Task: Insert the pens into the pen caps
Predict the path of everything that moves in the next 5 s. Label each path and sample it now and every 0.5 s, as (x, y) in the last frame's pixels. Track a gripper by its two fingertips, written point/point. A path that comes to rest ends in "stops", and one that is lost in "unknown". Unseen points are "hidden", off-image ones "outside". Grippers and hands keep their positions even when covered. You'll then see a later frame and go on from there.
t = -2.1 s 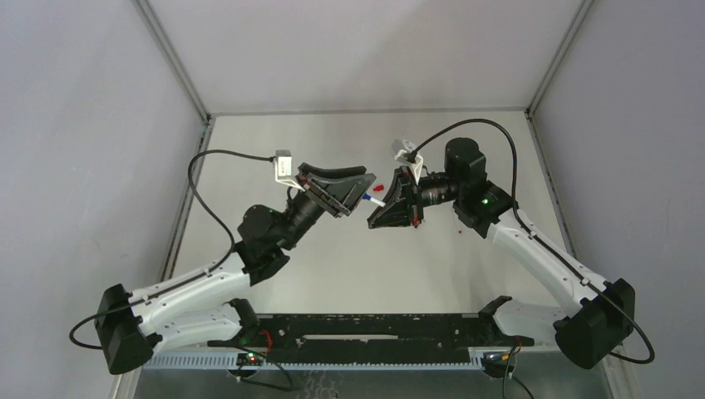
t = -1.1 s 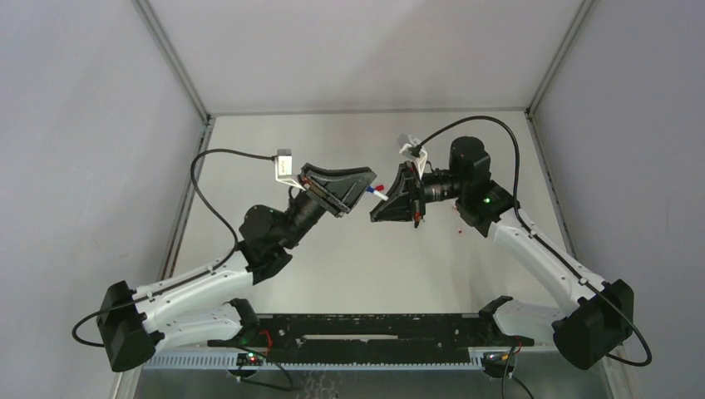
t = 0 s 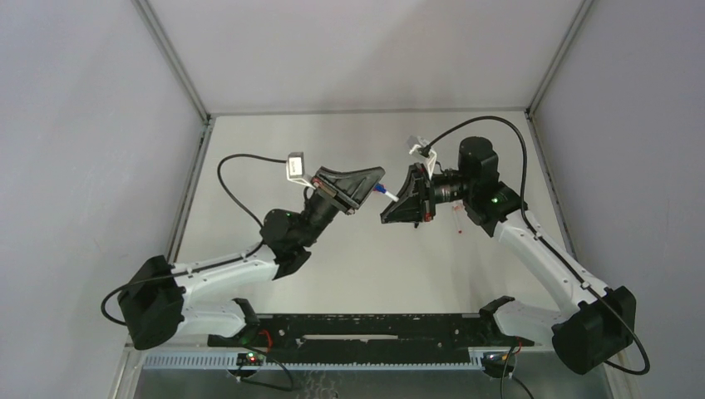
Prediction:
blue pen cap: (379, 187) (383, 192) (378, 199) (374, 199) (391, 174) (420, 167) (428, 172) (427, 177) stops
white pen with blue end: (394, 198) (397, 204) (394, 210) (390, 208) (404, 185) (430, 178) (437, 184) (436, 189) stops
robot's left gripper: (384, 173)/(384, 174) (389, 174)/(389, 174) (383, 185)/(387, 187) (346, 172)/(357, 180) (332, 209)/(352, 217) (320, 221)/(338, 228) (321, 223)/(338, 229) (324, 224)/(339, 229) (328, 226)/(341, 231) (324, 228)/(337, 233) (311, 235)/(332, 238)
robot's right gripper: (381, 221)/(380, 219) (384, 224)/(383, 222) (379, 230)/(379, 228) (379, 231)/(378, 228) (400, 197)/(402, 195) (429, 191)/(431, 190) (437, 198)/(439, 197) (436, 198)/(440, 197) (435, 200)/(441, 198) (436, 187)/(442, 183) (435, 184)/(441, 179)

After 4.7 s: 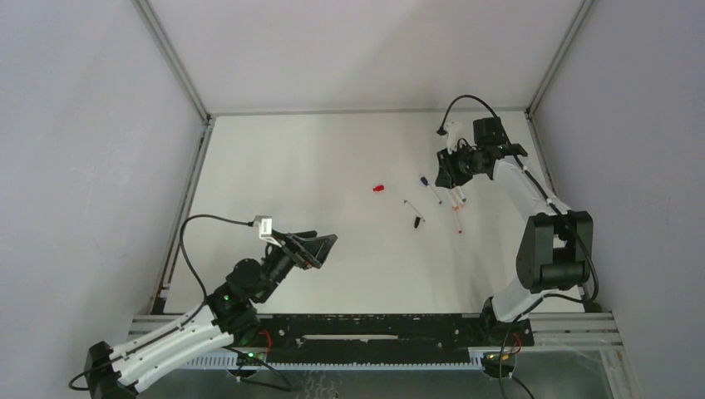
robot's left gripper: (316, 231)/(334, 234) (310, 239)/(332, 242) (307, 233)/(329, 236) (309, 228)/(333, 232) (315, 217)/(341, 222) (314, 186)/(346, 194) (304, 170)/(335, 177) (313, 168)/(342, 177) stops
robot's right gripper: (435, 184)/(442, 180) (434, 183)/(440, 178) (437, 183)/(442, 178) (433, 184)/(438, 179) (424, 189)/(428, 183) (426, 188)/(431, 182) (435, 194)/(441, 188) (429, 202)/(435, 197) (405, 207)/(411, 203) stops

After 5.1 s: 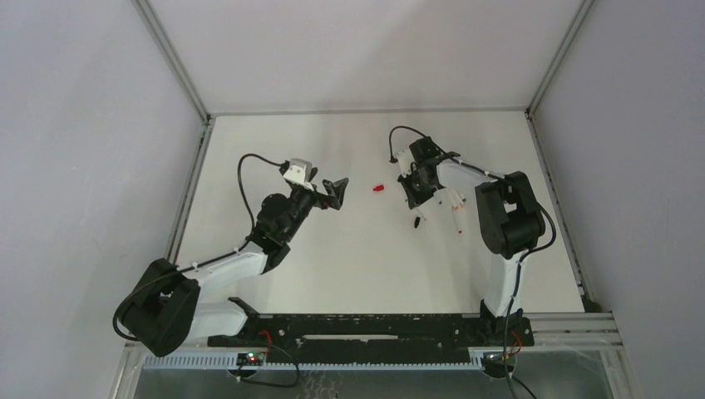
white pen with black tip: (416, 209) (426, 201) (425, 190) (408, 198) (399, 204) (399, 204) (397, 207) (395, 212) (388, 228) (385, 244) (380, 255)
robot's left gripper: (317, 168)/(345, 178) (318, 169)/(346, 179) (335, 177)/(356, 189) (368, 197)/(373, 205) (384, 199)/(389, 202) (397, 201)/(401, 203) (402, 204)/(404, 205) (403, 208)/(403, 208) (390, 235)/(390, 235) (388, 248)/(388, 248) (386, 262)/(386, 262)
robot's right gripper: (411, 206)/(412, 206) (422, 197)/(422, 197) (420, 184)/(420, 184) (404, 193)/(404, 193) (396, 197)/(396, 197) (395, 198)/(395, 198) (395, 198)/(395, 198) (395, 199)/(395, 199) (401, 208)/(402, 197) (403, 254)/(393, 230) (395, 259)/(385, 243)

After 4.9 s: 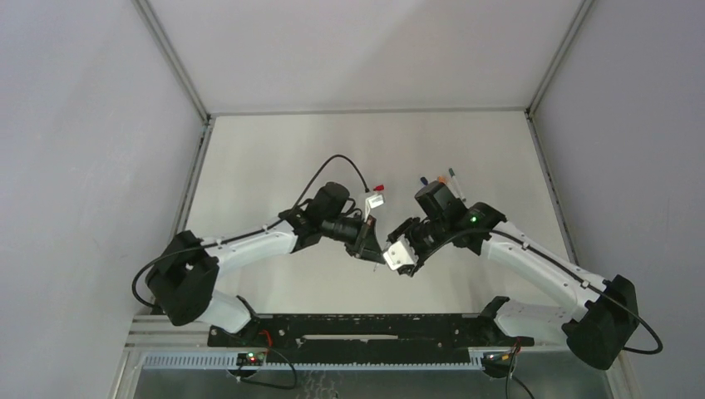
white pen with black tip: (380, 255) (381, 262) (382, 261) (387, 244) (388, 232) (387, 225) stops
robot's left gripper: (385, 260)/(385, 260) (388, 268)/(388, 268) (382, 247)/(388, 253) (351, 221)/(362, 241) (343, 206)/(349, 220) (361, 208)/(365, 215) (371, 209)/(373, 212) (375, 209)/(375, 209) (377, 210)/(377, 210) (383, 207)/(383, 207) (385, 209)/(385, 209)
robot's right gripper: (397, 259)/(387, 242) (390, 259)/(386, 253) (391, 258)/(391, 258) (394, 249)/(394, 248) (388, 235)/(388, 234) (385, 233)/(385, 232) stops

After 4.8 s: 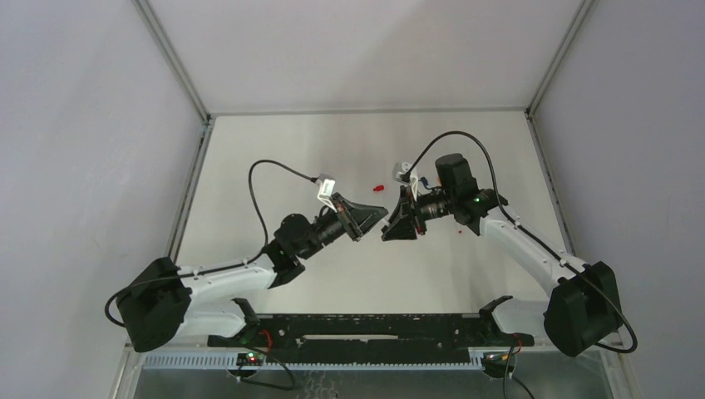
white pen with black tip: (391, 225) (391, 225) (415, 200) (441, 183) (448, 179) (450, 178) (452, 177) (452, 177) (453, 177) (449, 179) (434, 186)
robot's left gripper: (384, 209)/(384, 209) (377, 203)/(384, 208) (353, 205)/(368, 212) (390, 207)/(411, 208) (407, 216)/(422, 219) (417, 212)/(427, 215) (417, 216)/(424, 218) (414, 217)/(418, 218) (413, 217)/(417, 219) (393, 229)/(396, 230) (362, 219)/(365, 219)
robot's right gripper: (382, 239)/(382, 232) (383, 235)/(383, 235) (409, 210)/(409, 210) (436, 190)/(436, 190) (443, 187)/(443, 187) (443, 187)/(444, 187) (444, 187)/(444, 187) (444, 187)/(445, 187) (445, 187)/(445, 187) (444, 187)/(444, 187) (426, 196)/(426, 196)

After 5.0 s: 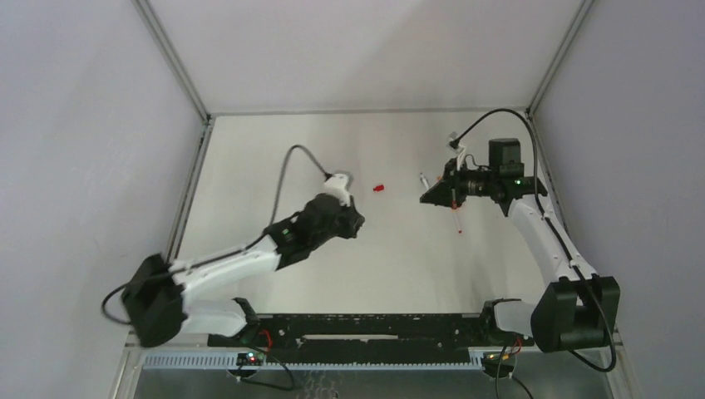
white pen with black tip: (428, 188) (400, 212) (379, 217) (378, 215) (377, 214) (377, 214) (378, 214) (378, 213) stops
black pen cap: hidden (336, 191) (345, 181) (352, 185) (361, 190) (364, 193) (365, 193) (367, 194) (369, 195) stops
robot's left gripper: (360, 217)/(363, 217) (331, 183)/(332, 183) (338, 173)/(338, 175) (346, 178)/(347, 179) (355, 182)/(356, 184) (359, 184)/(360, 186) (359, 184)/(360, 186) (360, 185)/(361, 186) (364, 187)/(364, 188) stops
robot's right gripper: (422, 198)/(422, 198) (394, 223)/(394, 223) (373, 228)/(373, 228) (370, 226)/(370, 226) (369, 228)/(369, 228) (369, 228)/(369, 227) (370, 227)/(370, 226) (370, 225)/(370, 225) (372, 224)/(372, 224) stops

